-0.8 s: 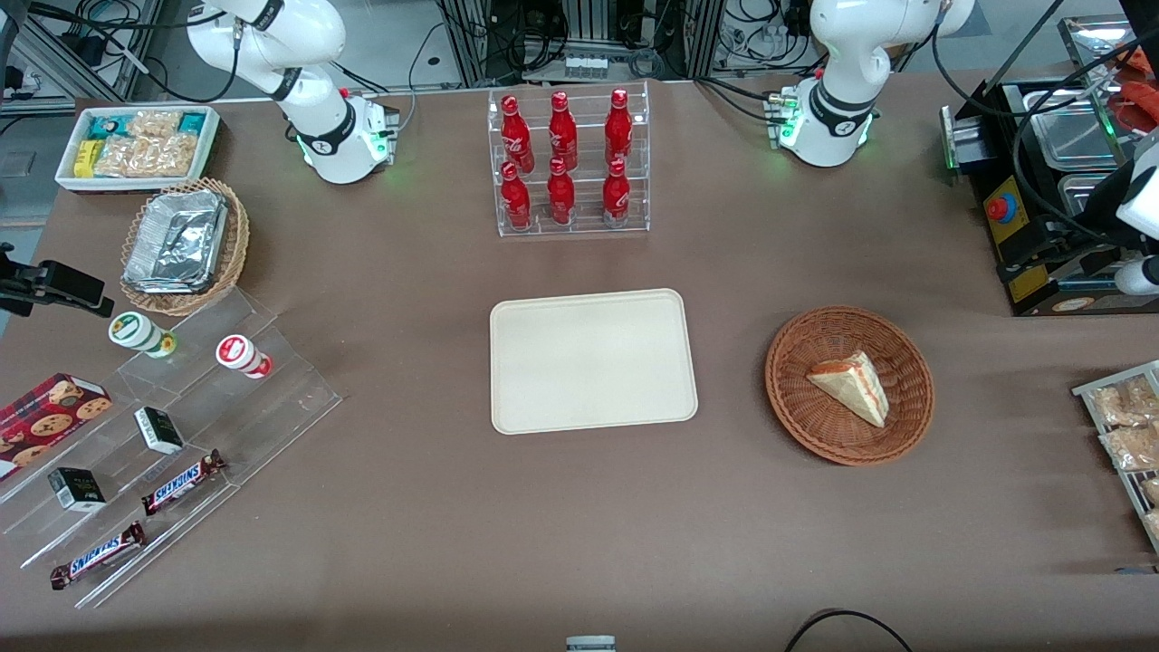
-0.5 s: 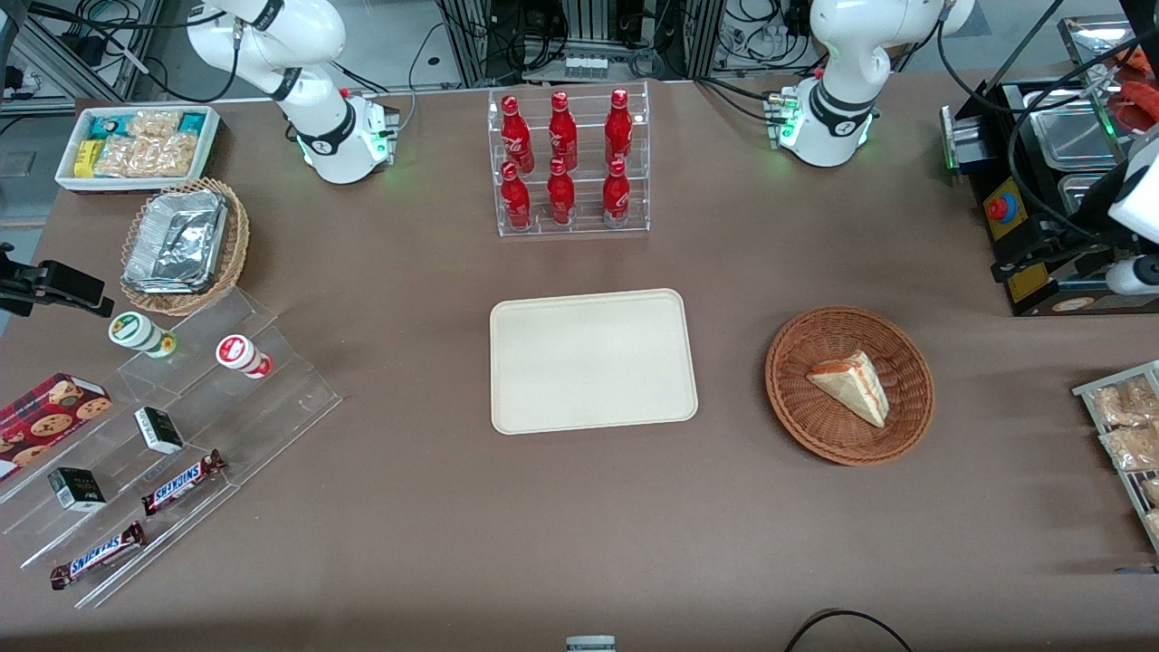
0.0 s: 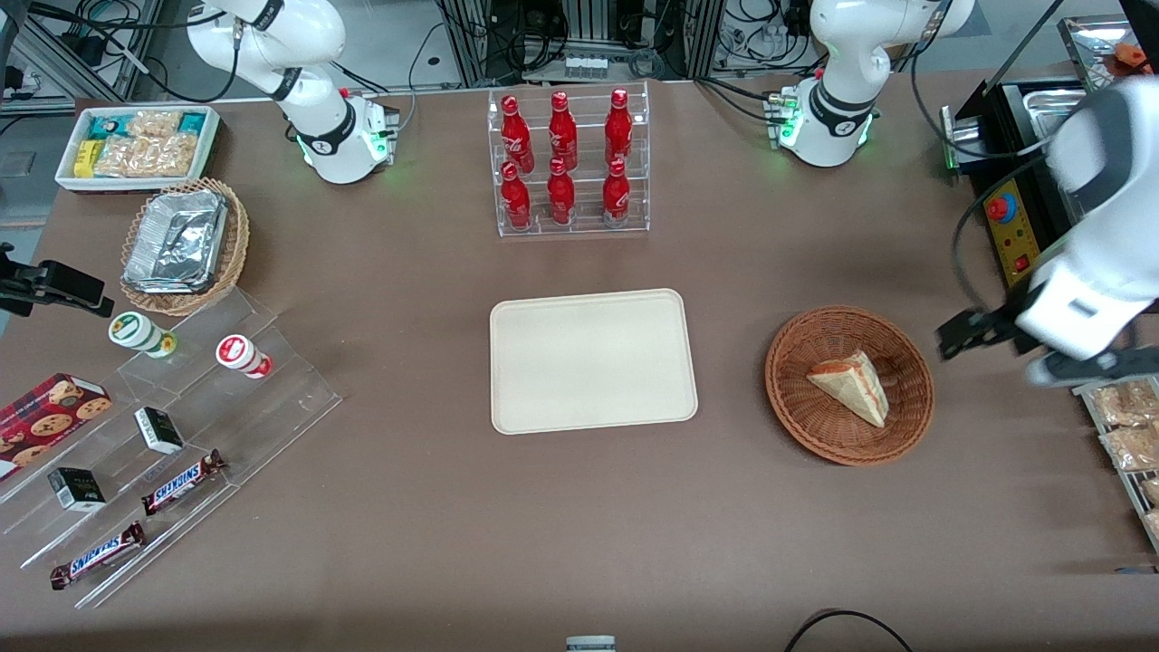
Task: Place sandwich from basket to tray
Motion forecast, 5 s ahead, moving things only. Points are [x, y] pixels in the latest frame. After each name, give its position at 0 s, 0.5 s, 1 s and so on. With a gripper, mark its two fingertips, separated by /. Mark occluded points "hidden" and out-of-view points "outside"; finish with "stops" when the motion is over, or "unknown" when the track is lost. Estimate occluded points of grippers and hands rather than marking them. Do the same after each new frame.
triangular sandwich: [853, 386] [853, 386] [853, 386] [853, 386] [853, 386] [844, 386] [785, 381] [673, 363] [615, 354] [599, 356] [589, 357]
gripper: [944, 355]/[1011, 348] [875, 388]/[918, 362] [861, 387]/[891, 353] [848, 389]/[876, 355] [843, 386]/[863, 362] [850, 384]/[857, 375] [786, 363]/[792, 358] [660, 329]/[669, 326] [602, 316]/[611, 315] [591, 330]/[599, 329] [583, 335]/[591, 335]

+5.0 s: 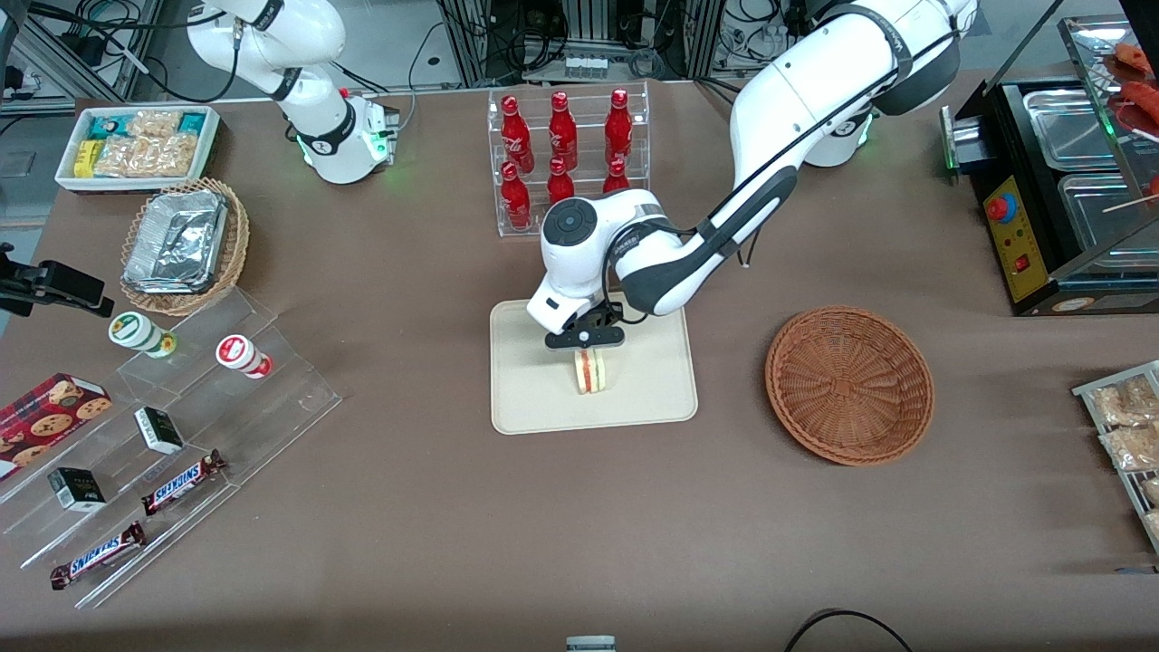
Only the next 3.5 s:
gripper: [583, 335]/[591, 335] [572, 336]/[601, 333] [562, 330]/[611, 324] [612, 299]/[669, 278] [777, 255]/[851, 239] [960, 235]/[1043, 234] [998, 237]/[1080, 238] [1019, 231]/[1101, 233]

